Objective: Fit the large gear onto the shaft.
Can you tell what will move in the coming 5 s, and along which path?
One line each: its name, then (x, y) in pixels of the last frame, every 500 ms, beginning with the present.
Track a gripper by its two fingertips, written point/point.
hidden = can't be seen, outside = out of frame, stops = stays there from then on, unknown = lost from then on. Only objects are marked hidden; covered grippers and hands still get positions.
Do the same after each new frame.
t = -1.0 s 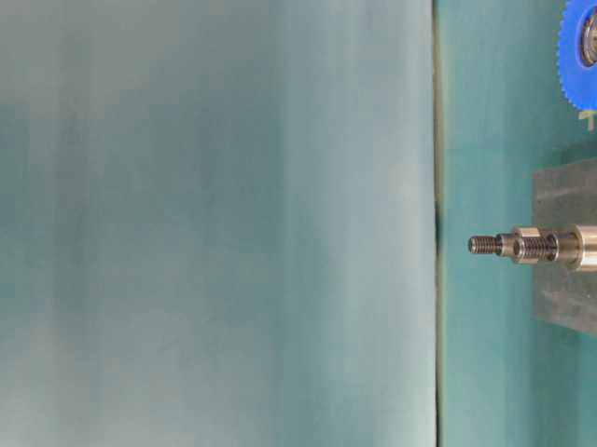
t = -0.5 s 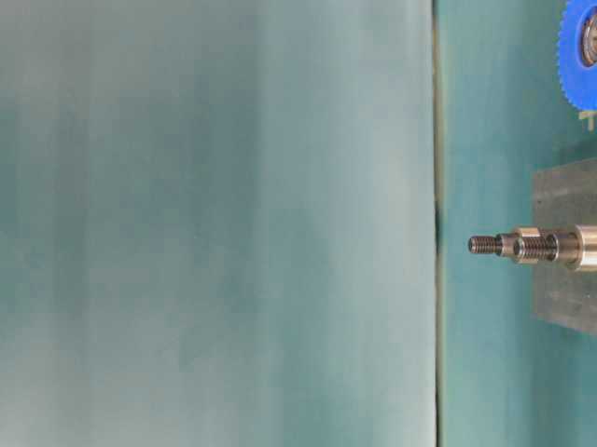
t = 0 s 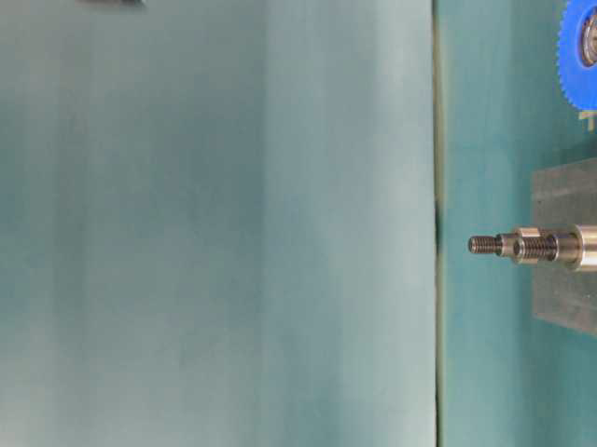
large blue gear: (595, 43) (595, 43) (595, 43) (595, 43) (595, 43) (567, 63) (470, 170) (453, 243) (472, 243) (474, 242) (481, 242)
robot's right gripper: outside (495, 20)/(481, 25) (585, 52)/(532, 66) outside/(547, 57) outside/(567, 56) outside/(569, 57) (414, 191)/(402, 187) (440, 251)/(426, 242) (451, 247)/(435, 239) (450, 245)/(435, 238) (457, 241)/(442, 233)

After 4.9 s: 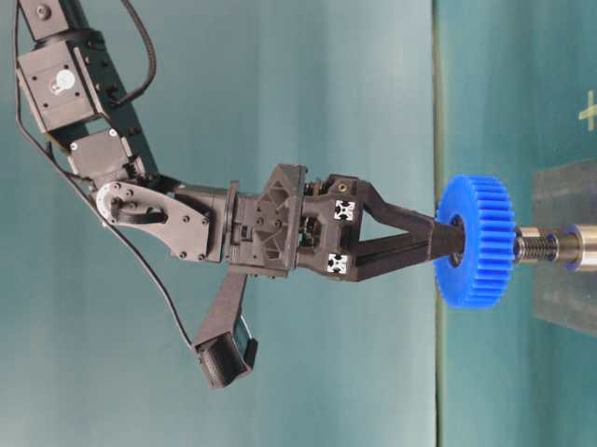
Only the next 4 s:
large blue gear: (475, 241) (498, 246) stops
robot's right gripper: (455, 241)/(441, 233) (454, 246)/(437, 236) (457, 237)/(441, 228) (485, 210)/(466, 204) (450, 266)/(435, 254) (481, 291)/(461, 278) (495, 293)/(473, 281) (436, 263)/(421, 252) (488, 216)/(467, 209)

